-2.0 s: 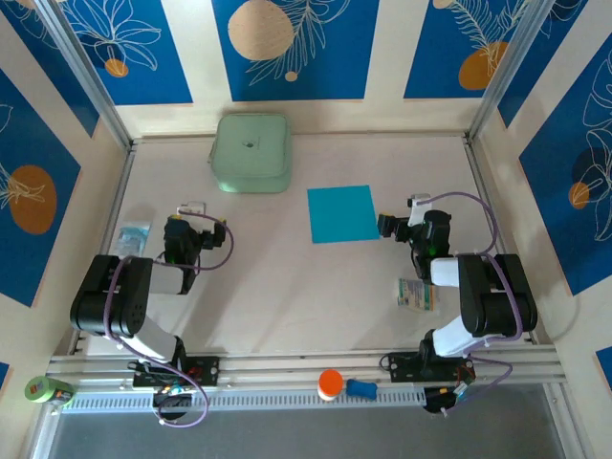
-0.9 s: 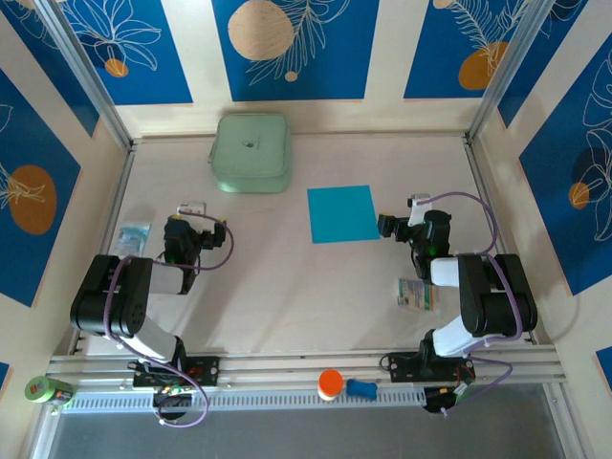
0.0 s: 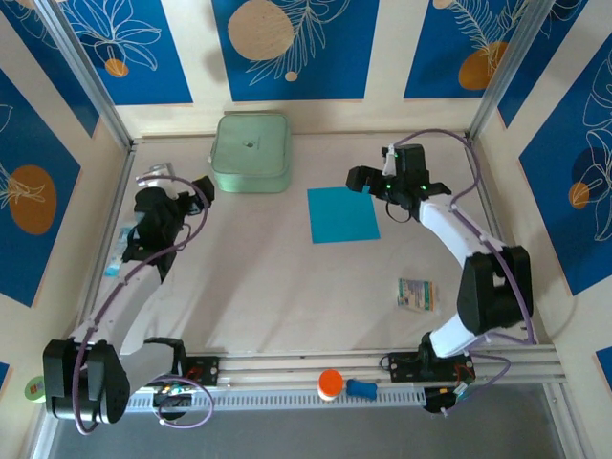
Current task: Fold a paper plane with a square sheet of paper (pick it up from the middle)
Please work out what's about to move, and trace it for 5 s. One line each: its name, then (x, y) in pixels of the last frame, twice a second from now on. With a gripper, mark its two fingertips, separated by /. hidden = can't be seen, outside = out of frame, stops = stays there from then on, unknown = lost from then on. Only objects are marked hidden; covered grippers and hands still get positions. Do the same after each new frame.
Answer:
blue square paper sheet: (342, 214) (342, 214) (332, 227) (305, 257) (298, 262) (298, 262) (294, 262) (291, 263) stops
robot's left gripper: (170, 187)/(202, 178) (201, 210)/(227, 199) (202, 210)/(228, 196) (202, 217)/(228, 202) (229, 229)/(260, 219) (275, 264)/(306, 255) (274, 268)/(306, 266) (276, 257)/(309, 260) (277, 259)/(309, 262) (277, 263)/(304, 266) (277, 263)/(302, 265)
robot's right gripper: (353, 179)/(381, 186) (333, 206)/(359, 216) (328, 210)/(354, 219) (291, 249)/(319, 258) (319, 199)/(344, 215) (348, 209)/(373, 226) (349, 208)/(374, 225) (350, 208)/(376, 224) (354, 209)/(379, 226) stops

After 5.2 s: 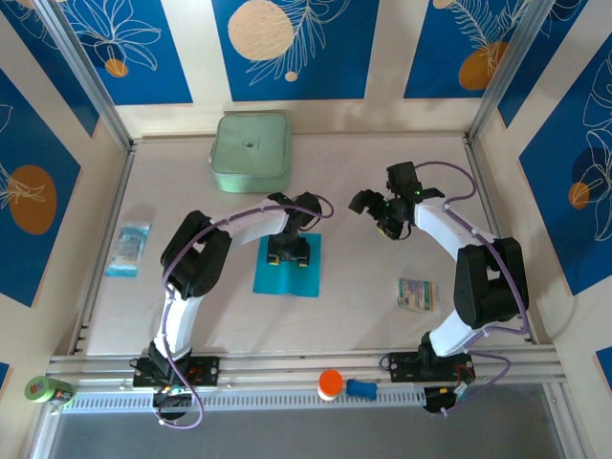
blue square paper sheet: (288, 264) (304, 254) (305, 252) (296, 255) stops
robot's left gripper: (280, 264)/(300, 265) (308, 252)/(315, 251) (297, 248)/(303, 245) (286, 257)/(291, 255) (281, 258)/(293, 254) (276, 261)/(286, 258) (275, 262)/(284, 259) stops
robot's right gripper: (356, 210)/(381, 228) (357, 210)/(377, 228) (329, 225)/(343, 235) (310, 248)/(312, 248) (310, 253)/(310, 253) (308, 252)/(311, 253) (324, 227)/(329, 230) (321, 237)/(327, 240) (306, 245)/(309, 246) (303, 251)/(305, 251) (304, 251)/(307, 252)

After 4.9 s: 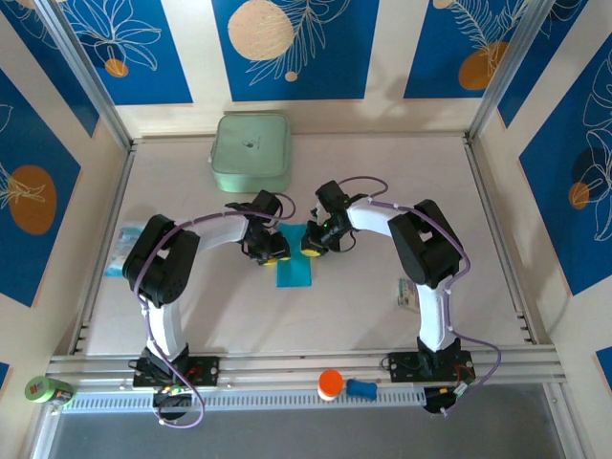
robot's left gripper: (274, 266)/(285, 263) (275, 265)/(287, 261) (275, 264)/(287, 261) (275, 264)/(286, 261) (275, 264)/(286, 261) (275, 264)/(285, 261) (275, 264)/(285, 261) (275, 264)/(285, 261) (273, 261)/(287, 257) (284, 245)/(291, 242) (290, 254)/(294, 252)

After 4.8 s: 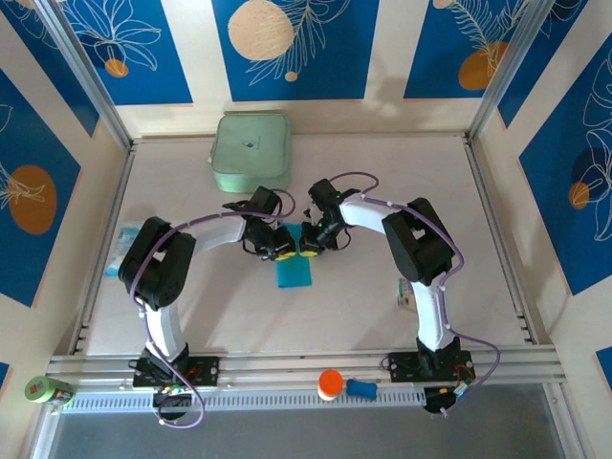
robot's left gripper: (289, 256)/(293, 254) (288, 257)/(292, 255) (279, 261)/(283, 259) (278, 254)/(282, 252) (277, 253)/(281, 251) (275, 244)/(279, 242) (281, 244)/(285, 242) (271, 237)/(274, 235) (284, 238)/(287, 236) (266, 231)/(269, 229) (278, 226)/(281, 224)

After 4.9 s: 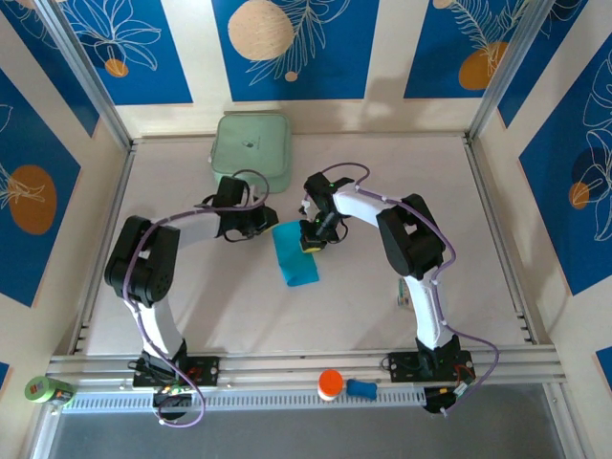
robot's left gripper: (275, 224)/(279, 222) (274, 232)/(277, 230) (278, 224)/(282, 222) (283, 241)/(286, 239) (282, 242)/(285, 241) (284, 242)/(286, 240) (284, 242)/(286, 240) (285, 240)/(287, 239) (292, 252)/(296, 250) (295, 269)/(299, 267) (292, 264)/(295, 262)
robot's right gripper: (310, 253)/(310, 253) (310, 253)/(310, 253) (309, 252)/(309, 252) (308, 252)/(308, 252) (295, 242)/(295, 242) (289, 263)/(289, 263) (303, 251)/(303, 251) (310, 252)/(310, 252) stops

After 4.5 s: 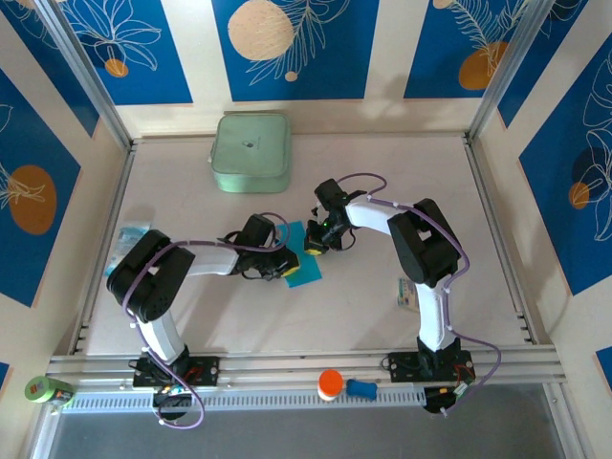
robot's left gripper: (295, 269)/(299, 267) (292, 265)/(295, 262) (289, 267)/(293, 266) (293, 264)/(297, 262) (292, 280)/(295, 279) (291, 287)/(294, 286) (291, 277)/(294, 276) (287, 263)/(290, 261) (281, 240)/(286, 237) stops
robot's right gripper: (309, 253)/(309, 253) (309, 253)/(309, 253) (309, 253)/(309, 253) (309, 253)/(309, 253) (308, 253)/(308, 253) (308, 253)/(308, 253) (308, 253)/(308, 253) (308, 251)/(308, 251) (308, 242)/(312, 243) (311, 257)/(321, 261) (308, 269)/(318, 273)

